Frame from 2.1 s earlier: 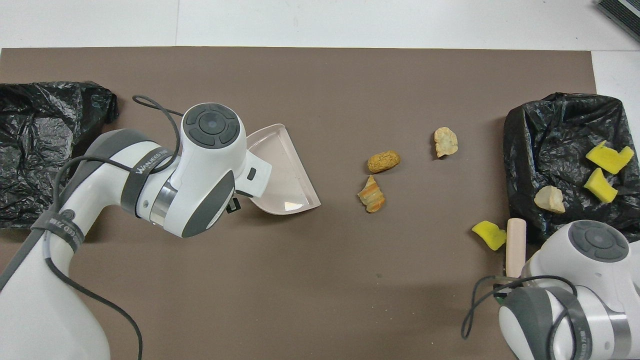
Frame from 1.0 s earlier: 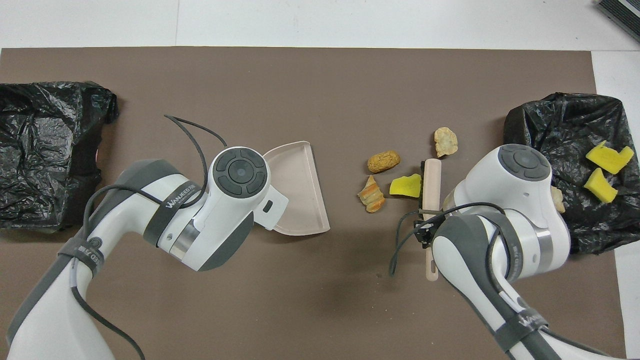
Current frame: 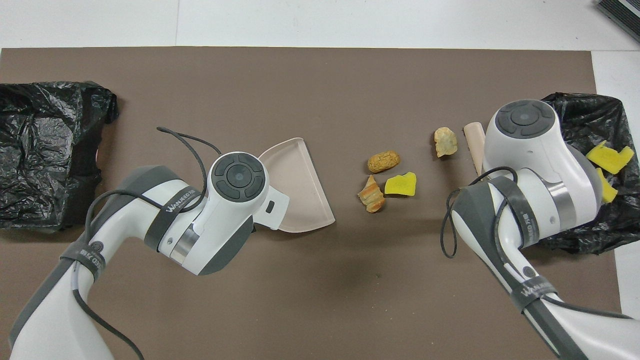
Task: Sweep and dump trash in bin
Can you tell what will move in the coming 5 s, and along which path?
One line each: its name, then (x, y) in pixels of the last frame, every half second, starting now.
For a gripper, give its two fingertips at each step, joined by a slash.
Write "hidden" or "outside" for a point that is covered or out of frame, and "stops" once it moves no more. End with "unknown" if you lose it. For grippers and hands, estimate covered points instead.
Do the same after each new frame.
beige dustpan: (282, 192) (282, 192) (281, 192) (279, 199) (279, 208) (278, 209) (279, 212) (280, 218) stops
beige hand brush: (490, 183) (481, 181) (436, 185) (392, 201) (341, 220) (329, 224) (348, 222) (374, 232) (352, 248) (322, 256) (325, 252)
yellow and green sponge piece: (400, 184) (400, 184) (400, 184) (374, 202) (334, 215) (321, 222) (328, 227) (334, 229) (325, 230) (305, 230) (300, 231)
golden brown nugget: (383, 161) (383, 161) (380, 162) (343, 175) (298, 186) (282, 188) (282, 190) (283, 196) (283, 199) (282, 199) (278, 199)
striped croissant piece: (371, 194) (371, 194) (371, 194) (355, 206) (319, 223) (303, 231) (301, 235) (298, 242) (296, 243) (290, 243) (285, 244)
pale pastry piece with striped crust: (445, 142) (440, 143) (402, 148) (361, 163) (318, 179) (305, 184) (310, 187) (312, 193) (311, 194) (305, 193) (300, 192)
robot's left gripper: (239, 213)/(235, 201) (240, 213)/(235, 201) (239, 214)/(234, 202) (237, 221)/(232, 209) (237, 232)/(233, 219) (237, 232)/(232, 220) (234, 230)/(231, 218) (232, 234)/(230, 221) stops
robot's right gripper: (502, 207)/(490, 210) (494, 198)/(484, 201) (450, 200)/(441, 203) (407, 217)/(398, 220) (348, 241)/(338, 243) (330, 248)/(320, 249) (356, 244)/(346, 245) (382, 258)/(371, 258) (363, 277)/(353, 278) (317, 281)/(307, 281) (318, 281)/(308, 281)

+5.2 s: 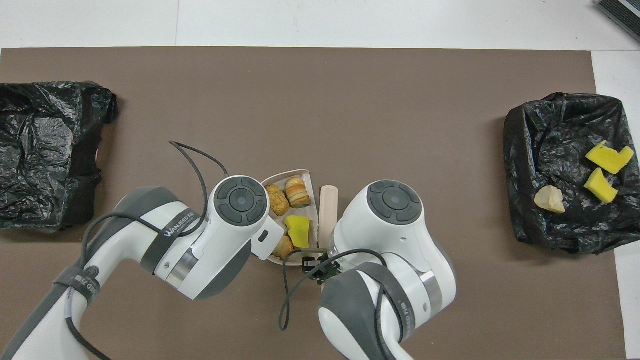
beige dustpan: (276, 219) (269, 214) (218, 193) (125, 182) (37, 176) (10, 161) (2, 154) (1, 147) (2, 153) (47, 154) (140, 136)
beige hand brush: (327, 250) (364, 248) (344, 266) (297, 291) (293, 299) stops
yellow and green sponge piece: (298, 231) (290, 225) (241, 206) (152, 196) (60, 190) (17, 176) (21, 171) (47, 174) (55, 176) stops
golden brown nugget: (276, 199) (269, 193) (218, 171) (124, 160) (25, 154) hidden (4, 133) (18, 143) (32, 153) (33, 152) hidden
striped croissant piece: (282, 245) (271, 239) (218, 218) (130, 210) (37, 206) hidden (22, 188) (35, 199) (48, 209) stops
pale pastry piece with striped crust: (297, 192) (291, 186) (243, 164) (152, 150) (56, 142) (15, 129) (24, 127) (54, 128) (64, 127) (64, 127) hidden
robot's left gripper: (230, 235)/(228, 222) (222, 227)/(220, 214) (165, 206)/(163, 192) (64, 201)/(62, 186) outside outside outside outside outside outside (81, 170)/(72, 157)
robot's right gripper: (331, 280)/(320, 279) (374, 282)/(362, 282) (360, 296)/(348, 297) (306, 320)/(295, 321) (300, 330)/(288, 330) (314, 322)/(273, 321) (363, 283)/(317, 282) (423, 226)/(376, 229) (518, 187)/(469, 199) (592, 171)/(536, 178) (629, 176)/(571, 171)

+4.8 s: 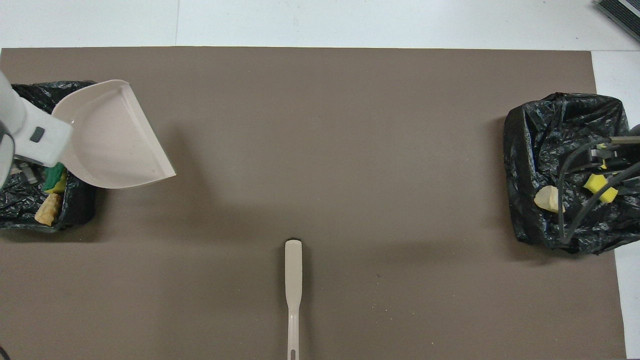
beige dustpan: (101, 139) (191, 131) (247, 134) (277, 133) (299, 138) (302, 142) stops
robot's left gripper: (30, 169)/(23, 154) (157, 174)/(145, 165) (238, 174)/(224, 171) (276, 170)/(262, 169) (303, 176)/(290, 175) (304, 178)/(291, 177) (305, 180)/(289, 179) (310, 180)/(280, 178) (254, 174)/(212, 174) (164, 178)/(114, 174) (76, 183)/(12, 181)
robot's right gripper: (618, 173)/(561, 173) (625, 183)/(569, 175) (622, 188)/(567, 180) (617, 187)/(561, 180) stops

